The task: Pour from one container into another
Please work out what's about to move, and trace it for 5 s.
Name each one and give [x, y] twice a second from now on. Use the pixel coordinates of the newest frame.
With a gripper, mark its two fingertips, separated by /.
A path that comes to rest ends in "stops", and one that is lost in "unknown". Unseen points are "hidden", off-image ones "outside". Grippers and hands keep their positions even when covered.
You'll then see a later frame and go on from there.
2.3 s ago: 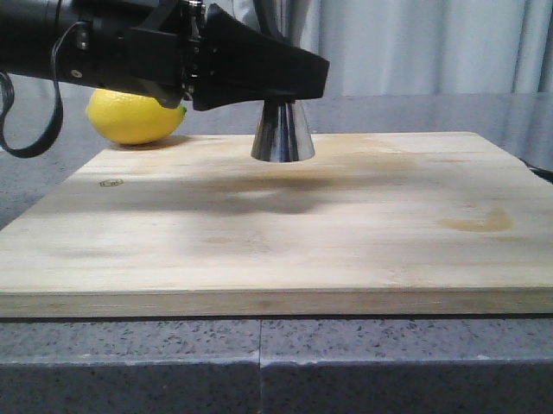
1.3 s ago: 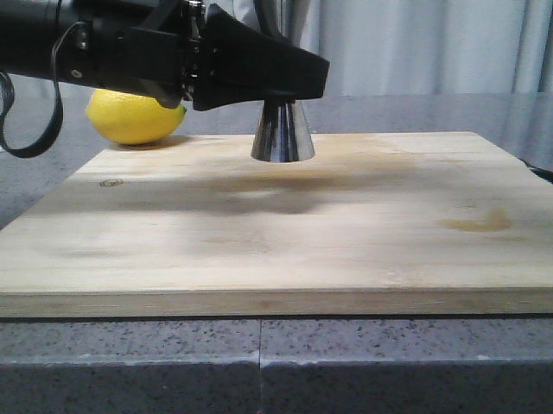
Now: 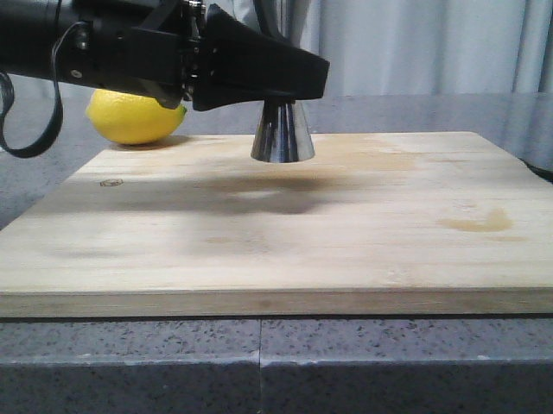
robot's right gripper: outside [405, 34]/[437, 19] outside outside outside outside outside outside outside outside outside

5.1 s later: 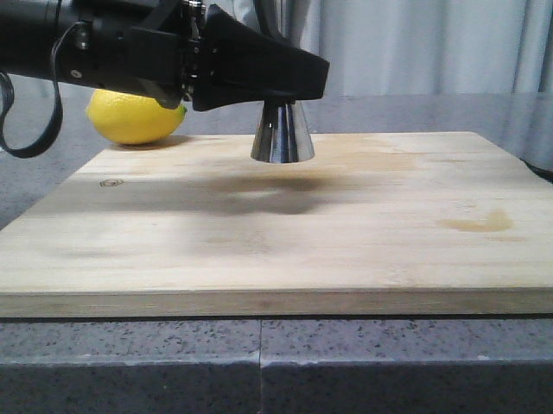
small glass beaker: hidden hidden [473, 0] [470, 34] [465, 76] [453, 107] [450, 115] stops
robot's right gripper: outside outside outside [439, 48]/[476, 36] [437, 90]/[474, 80] [426, 119]/[461, 110] [422, 127]/[457, 118] [421, 128]/[455, 119] [416, 130]/[450, 121] stops

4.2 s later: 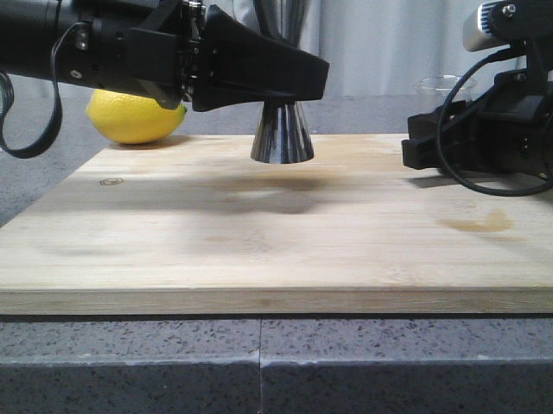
robot's right gripper: [415, 130]/[449, 121] [415, 131]/[450, 121] [412, 132]/[453, 121] [410, 134]/[454, 124] [420, 134]/[465, 123] [447, 94]/[496, 84] [473, 77]/[524, 67] outside outside stops

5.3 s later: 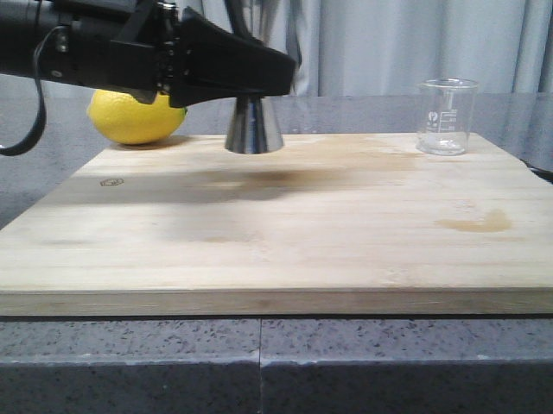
steel jigger: [252, 60] [212, 71] [194, 78] [193, 81] [190, 91] [186, 107] stops
robot's left gripper: [287, 73]/[288, 76] [236, 72]/[237, 75] [228, 105]/[229, 108] [229, 97]/[230, 101] [225, 111]/[227, 115] [223, 124]/[224, 128] [221, 124]/[223, 129] [223, 125]/[224, 129] [222, 126]/[224, 131] [222, 125]/[225, 133] [214, 127]/[218, 136]

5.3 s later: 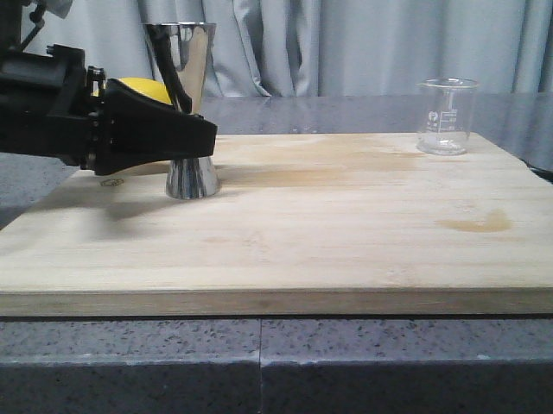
robot's left gripper: [206, 131]/[211, 140] [200, 133]/[204, 141] [172, 136]/[172, 142] [117, 68]/[117, 69] outside outside outside outside outside outside outside

